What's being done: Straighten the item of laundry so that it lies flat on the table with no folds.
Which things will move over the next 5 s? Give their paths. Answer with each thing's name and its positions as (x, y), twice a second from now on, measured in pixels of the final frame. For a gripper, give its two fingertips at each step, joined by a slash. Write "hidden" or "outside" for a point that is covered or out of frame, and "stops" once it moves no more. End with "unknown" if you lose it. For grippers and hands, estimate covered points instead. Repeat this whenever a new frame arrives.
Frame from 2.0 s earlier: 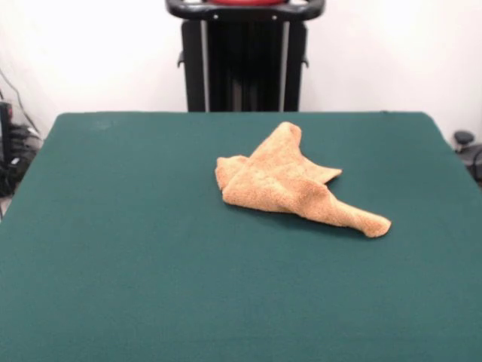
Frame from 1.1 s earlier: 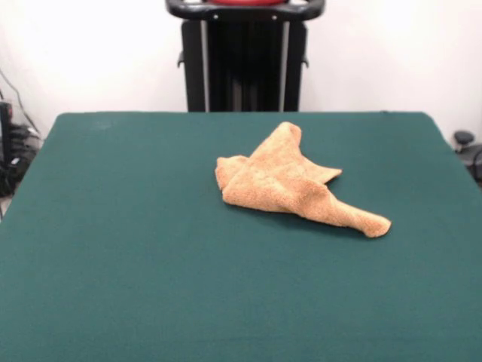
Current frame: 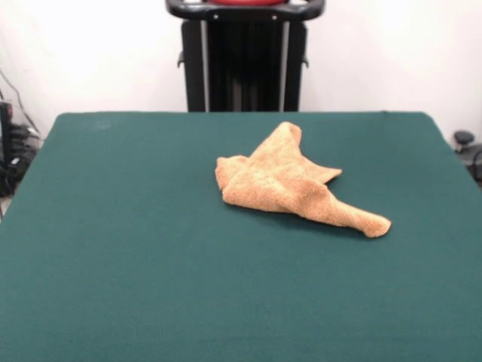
gripper: outside (335, 4)/(305, 4) (317, 37)/(288, 36) (306, 65)/(280, 64) (306, 88)/(281, 88) (312, 107)/(289, 108) (318, 122)/(297, 124) (316, 129)/(296, 131) stops

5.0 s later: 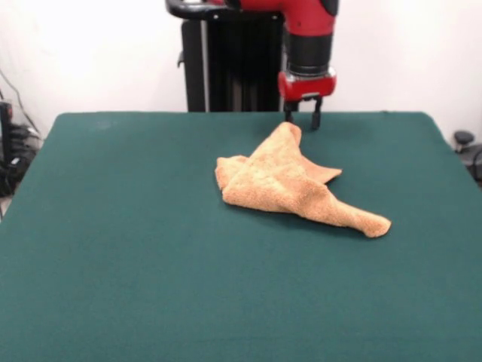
gripper: (313, 129)/(294, 132) (313, 130)/(295, 131) (318, 114)/(298, 114) (325, 56)/(303, 56) (328, 20)/(304, 19) (308, 13)/(282, 12) (303, 16)/(275, 15) (303, 20)/(275, 18) (301, 20)/(274, 18) (301, 20)/(274, 18) (301, 26)/(274, 24)

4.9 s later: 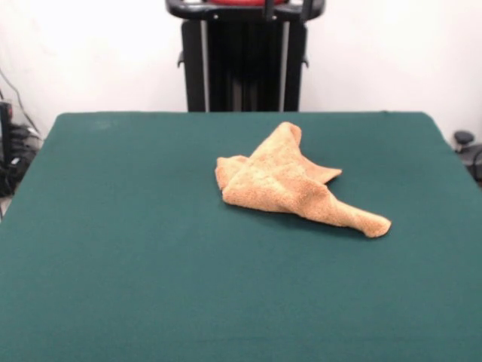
gripper: (301, 22)/(274, 21) (299, 63)/(273, 61) (304, 99)/(279, 98) (301, 84)/(277, 83) (290, 68)/(265, 67) (296, 49)/(270, 48) (305, 39)/(279, 38) (310, 38)/(284, 38) (315, 34)/(288, 34) (308, 39)/(280, 39) (294, 63)/(267, 63)

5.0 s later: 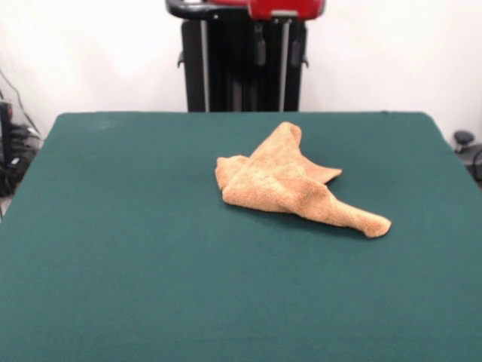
gripper: (293, 65)/(266, 65) (292, 80)/(266, 80) (296, 87)/(271, 87) (300, 100)/(275, 100) (302, 113)/(277, 113) (300, 131)/(276, 131) (299, 144)/(275, 144) (299, 154)/(276, 154) (301, 156)/(278, 156) (301, 156)/(278, 156) (300, 153)/(283, 153)

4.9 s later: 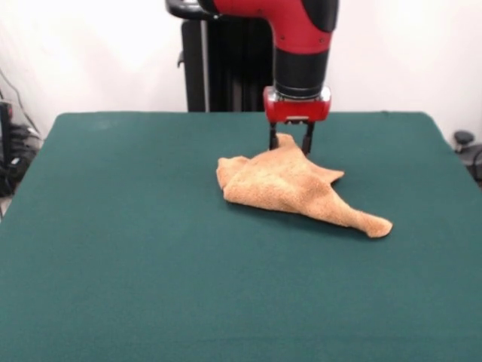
orange towel: (294, 186) (295, 187) (295, 188) (295, 186) (294, 183) (294, 178) (299, 169) (307, 158) (316, 149) (326, 139) (334, 130)
gripper: (303, 155)/(279, 155) (290, 151)/(290, 151) (288, 151)/(288, 151) (288, 144)/(288, 144) (284, 134)/(284, 134) (284, 127)/(284, 127) (290, 112)/(290, 112) (309, 96)/(309, 96) (329, 87)/(329, 87) (346, 79)/(346, 79) (354, 69)/(354, 69)

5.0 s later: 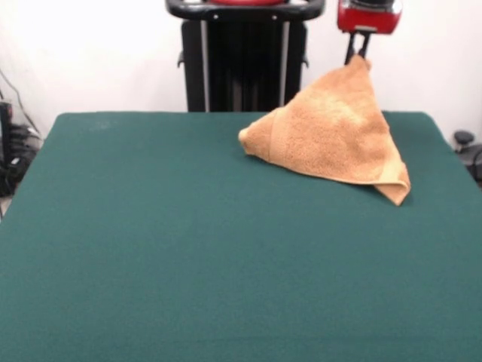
orange towel: (334, 130) (334, 130) (333, 130) (333, 130) (333, 134) (332, 137) (329, 138) (336, 134) (348, 130) stops
gripper: (354, 69)/(354, 69) (355, 68)/(355, 68) (351, 70)/(351, 70) (351, 70)/(351, 70) (349, 70)/(349, 70) (337, 72)/(337, 72) (333, 70)/(333, 70) (353, 70)/(353, 70) (382, 68)/(382, 68) (383, 74)/(373, 72) (387, 76)/(365, 71)

